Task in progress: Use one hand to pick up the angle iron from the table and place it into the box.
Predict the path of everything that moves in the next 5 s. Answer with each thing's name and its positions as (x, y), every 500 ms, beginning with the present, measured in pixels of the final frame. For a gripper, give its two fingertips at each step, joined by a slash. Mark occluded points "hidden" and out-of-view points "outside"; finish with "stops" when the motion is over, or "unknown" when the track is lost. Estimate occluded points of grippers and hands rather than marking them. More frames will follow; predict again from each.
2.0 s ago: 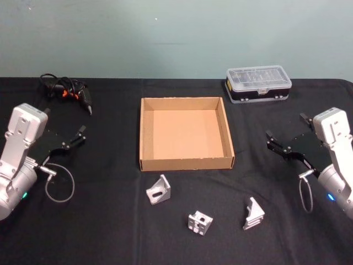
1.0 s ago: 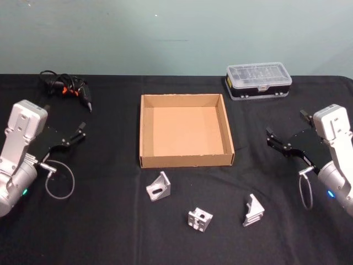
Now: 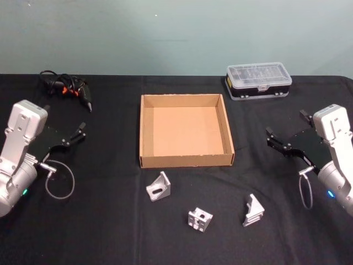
robot's right gripper: (270, 132)/(301, 115) (270, 131)/(301, 114) (273, 134)/(304, 117) (278, 150)/(307, 131) (273, 182)/(299, 162) (261, 206)/(287, 186) (247, 210)/(274, 192) (242, 208)/(269, 192) (242, 206)/(270, 191) (246, 205)/(268, 193) (254, 201)/(262, 196)

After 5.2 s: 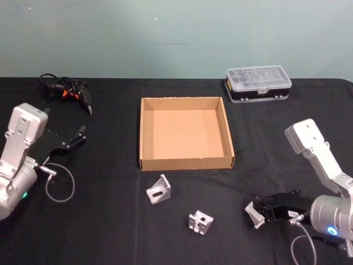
silver angle bracket: (256, 214) (256, 208) (248, 169) (225, 135) (210, 124) (205, 130) (206, 134) (203, 143) stops
robot's right gripper: (256, 200)/(261, 197) (257, 197)/(262, 194) (249, 157)/(254, 155) (226, 123)/(231, 120) (211, 111)/(216, 108) (206, 116)/(210, 113) (208, 119)/(212, 116) (205, 122)/(217, 113) (206, 119)/(232, 103) (223, 125)/(252, 104) (221, 157)/(246, 128)

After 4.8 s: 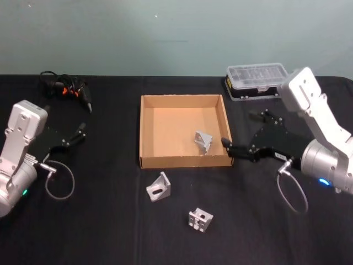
silver angle bracket: (200, 221) (200, 221) (200, 221) (200, 221) (200, 221) (200, 221) (200, 221) (200, 220) (204, 172) (201, 133) (180, 130)
robot's right gripper: (225, 144)/(251, 118) (215, 179)/(237, 149) (210, 217)/(229, 183) (197, 234)/(216, 199) (192, 235)/(211, 201) (193, 235)/(209, 206) (197, 231)/(204, 218) (200, 224)/(202, 221) (206, 173)/(208, 170) (201, 134)/(204, 131) (178, 130)/(181, 128)

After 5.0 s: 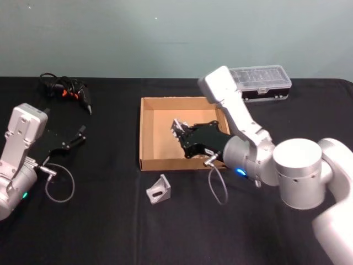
silver angle bracket: (180, 130) (173, 136) (174, 136) (174, 145) stops
robot's right gripper: (178, 130)/(181, 128) (169, 138)/(172, 135) (169, 139)/(173, 136) (169, 139)/(183, 128) (175, 137)/(202, 118) (177, 148)/(204, 124) (164, 175)/(190, 147) (164, 188)/(190, 160) (161, 189)/(187, 164) (156, 194)/(183, 171) (154, 194)/(179, 173)

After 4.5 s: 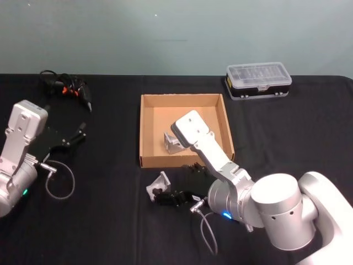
silver angle bracket: (159, 189) (159, 189) (159, 189) (159, 191) (161, 181) (175, 152) (193, 121) (194, 107) (184, 109) (179, 115) (179, 120)
robot's right gripper: (156, 194)/(183, 171) (154, 194)/(179, 173) (160, 188)/(172, 177) (167, 183)/(169, 181) (168, 176)/(171, 174) (180, 145)/(183, 142) (206, 118)/(209, 115) (201, 104)/(204, 102) (187, 106)/(190, 104) (182, 112)/(184, 110) (184, 117)/(185, 114)

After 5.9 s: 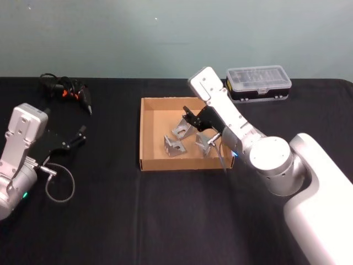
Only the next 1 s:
robot's right gripper: (187, 107)/(208, 89) (195, 100)/(223, 77) (198, 102)/(228, 79)

